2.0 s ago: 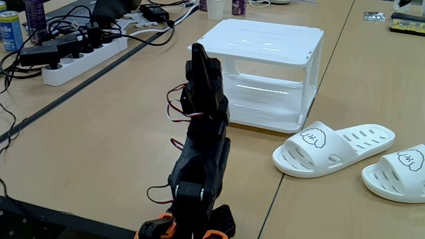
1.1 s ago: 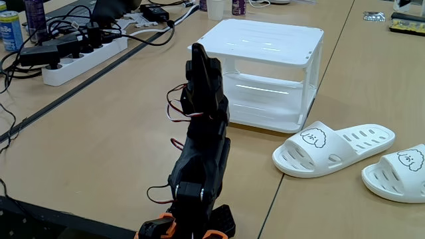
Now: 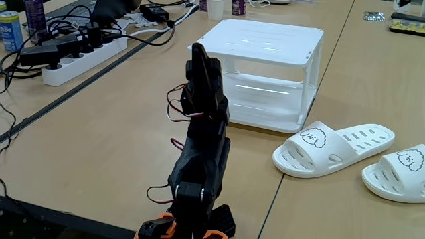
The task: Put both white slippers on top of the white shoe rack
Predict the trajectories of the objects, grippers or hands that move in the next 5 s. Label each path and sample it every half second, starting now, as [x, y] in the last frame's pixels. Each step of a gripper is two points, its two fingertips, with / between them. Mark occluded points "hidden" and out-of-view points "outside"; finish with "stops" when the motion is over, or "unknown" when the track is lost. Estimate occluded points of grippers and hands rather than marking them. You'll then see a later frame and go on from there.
white slipper with dog drawing: [332, 149] [332, 149] [332, 149] [332, 149] [332, 149] [332, 149] [332, 149] [332, 149] [334, 147] [335, 147] [341, 119]
gripper: [199, 44]/[199, 43] [199, 44]/[199, 43] [199, 44]/[199, 43] outside outside [319, 17]/[319, 19] [314, 97]/[311, 108] [307, 137]/[300, 147] [316, 127]/[310, 138] [322, 131]/[315, 142] [328, 120]/[327, 121]

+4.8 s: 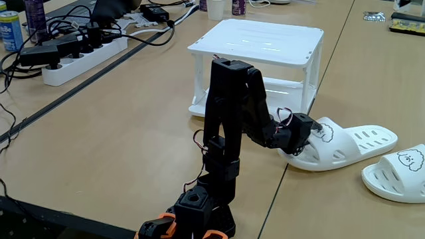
white slipper with dog drawing: [337, 145] [348, 81] [343, 23] [273, 10] [249, 13] [221, 18] [220, 20] [226, 22] [236, 25] stops
gripper: [323, 131]/[321, 133] [337, 75]/[336, 76] [320, 3]/[320, 4] outside outside/[237, 1] [220, 6]/[220, 8] [219, 8]/[219, 10] [228, 9]/[228, 11] [235, 12]/[235, 14] [230, 11]/[228, 18] [225, 11]/[224, 18]

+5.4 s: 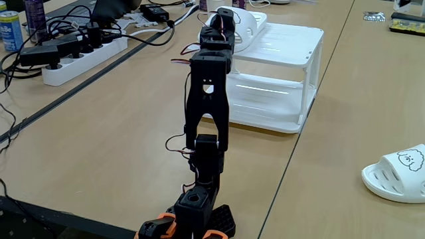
gripper: [225, 11]/[223, 18] [229, 14]/[227, 20] [229, 15]/[227, 21] [227, 21]/[225, 28] outside/[236, 1] [381, 61]/[378, 68] [405, 126]/[393, 139] [391, 148]/[379, 161] [393, 155]/[383, 168] [410, 153]/[400, 166] [413, 150]/[408, 157]

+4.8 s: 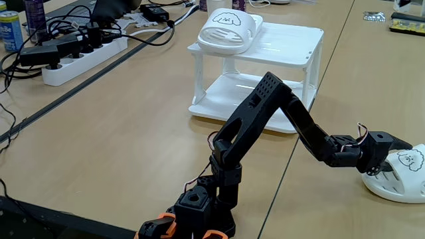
white slipper with dog drawing: [230, 31] [230, 31] [230, 31] [230, 31] [230, 31] [230, 31] [230, 31] [223, 30] [215, 29] stops
white slipper with dog drawing: [404, 174] [409, 174] [398, 121] [387, 69] [359, 40] [321, 26] [294, 25] [280, 25] [269, 25] [274, 29] [280, 31]
gripper: [413, 150]/[405, 162] [419, 155]/[418, 156] outside [396, 42]/[395, 43] [331, 17]/[330, 19] [297, 4]/[297, 6] [287, 10]/[286, 12] [263, 12]/[263, 14] [253, 12]/[252, 13] [268, 20]/[267, 21] [279, 21]/[278, 22]

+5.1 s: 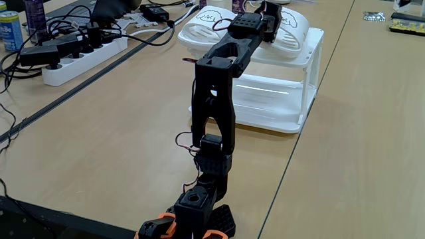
white slipper with dog drawing: [282, 32] [280, 33] [278, 33] [276, 33] stops
gripper: [280, 21]/[279, 22] [276, 24]/[276, 26] [274, 24]/[273, 25] [268, 23]/[267, 25] [265, 25]/[262, 34] [265, 24]/[261, 35] [262, 19]/[257, 31] [212, 16]/[209, 29] [203, 9]/[201, 22] [203, 14]/[200, 26] [218, 16]/[215, 28]

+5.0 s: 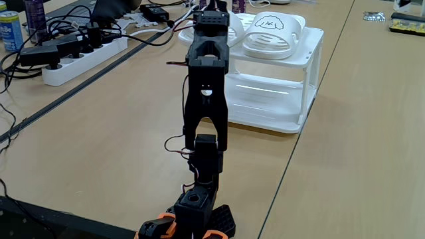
white slipper with dog drawing: [214, 29] [218, 29] [220, 29] [220, 29] [220, 29] [221, 29] [221, 29] [223, 29] stops
gripper: [218, 16]/[215, 28] [228, 17]/[225, 29] [231, 17]/[228, 29] [228, 16]/[225, 28] [216, 24]/[216, 25] [192, 47]/[191, 48] [199, 41]/[199, 42] [203, 41]/[203, 42] [209, 43]/[209, 44] [214, 44]/[214, 45] [256, 38]/[256, 38]

